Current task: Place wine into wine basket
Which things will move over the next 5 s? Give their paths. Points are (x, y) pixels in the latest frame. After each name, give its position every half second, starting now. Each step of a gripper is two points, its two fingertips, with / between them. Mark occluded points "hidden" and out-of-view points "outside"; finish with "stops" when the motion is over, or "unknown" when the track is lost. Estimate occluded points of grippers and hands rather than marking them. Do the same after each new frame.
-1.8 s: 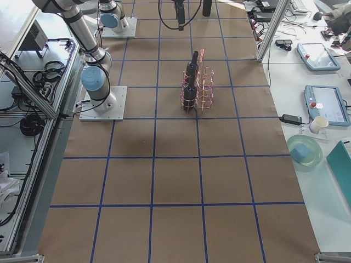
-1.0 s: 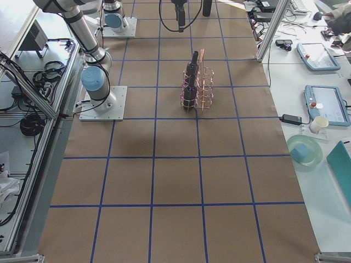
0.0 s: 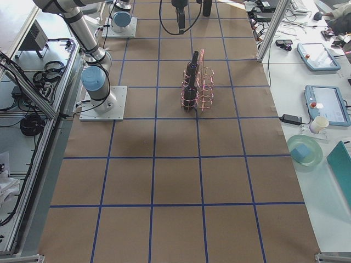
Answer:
dark wine bottle: (207, 4) (207, 4) (207, 4) (206, 4) hidden hidden hidden hidden (177, 36) (178, 39) (178, 40)
robot's left gripper: outside outside outside outside outside (184, 3)/(185, 5) (176, 16)/(177, 18) (174, 19)/(176, 21) (177, 23)/(178, 25) (176, 26)/(178, 28) (176, 22)/(179, 28)

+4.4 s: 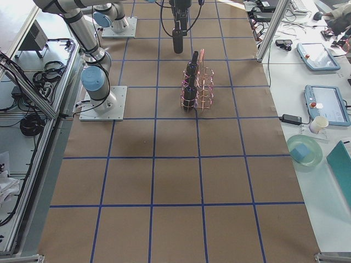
robot's left gripper: (176, 25)/(178, 28) (176, 24)/(178, 29) (181, 8)/(185, 14) outside outside outside stops
robot's right gripper: (186, 26)/(185, 37) (185, 26)/(184, 37) (184, 27)/(183, 38) (184, 21)/(182, 31) (183, 15)/(180, 24) (182, 16)/(178, 24) (181, 20)/(177, 28) (180, 24)/(177, 31) (178, 27)/(176, 33) (178, 28)/(177, 31) (179, 26)/(177, 29)

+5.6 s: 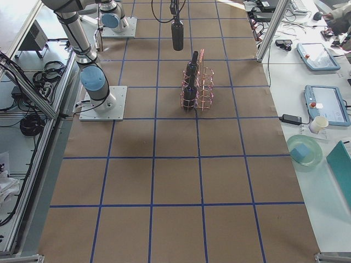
dark wine bottle: (177, 33) (182, 42) (188, 52) (193, 61) (194, 69) (194, 72) (193, 76) (192, 81) (191, 85) stops
robot's right gripper: (177, 18)/(176, 22) (179, 26)/(178, 30) (183, 38)/(183, 42) (194, 46)/(194, 50) (196, 51)/(196, 55) (194, 53)/(195, 58) (193, 58)/(193, 62) (191, 64)/(192, 68) (192, 69)/(192, 73) (193, 61)/(194, 71) (188, 35)/(188, 46)

